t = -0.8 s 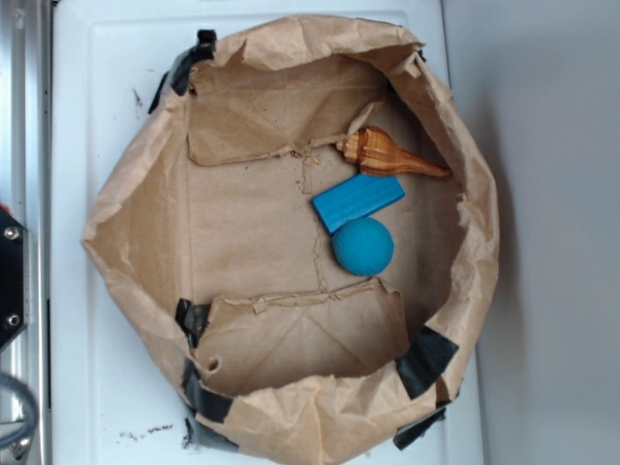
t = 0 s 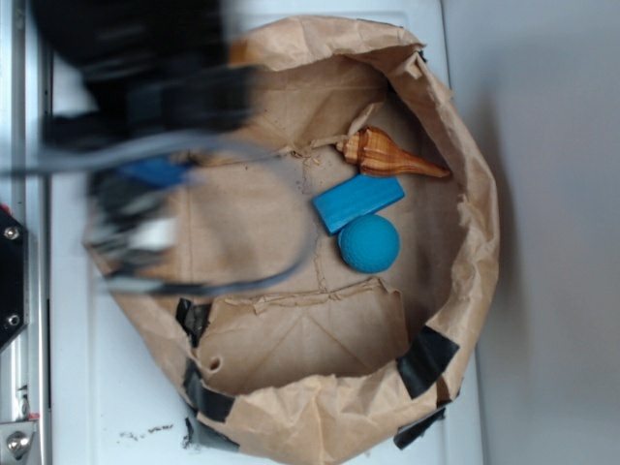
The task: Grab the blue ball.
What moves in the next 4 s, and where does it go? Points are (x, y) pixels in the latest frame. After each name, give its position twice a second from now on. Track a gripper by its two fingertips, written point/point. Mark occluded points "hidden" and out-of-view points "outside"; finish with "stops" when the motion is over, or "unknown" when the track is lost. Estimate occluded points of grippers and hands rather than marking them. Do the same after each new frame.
black robot gripper: (199, 63)/(174, 145) (286, 54)/(259, 136) (361, 90)/(329, 172) (370, 170)/(333, 251) (373, 191)/(336, 271) (401, 164)/(366, 237) (414, 168)/(380, 235) (415, 194)/(382, 259) (405, 179)/(373, 246)

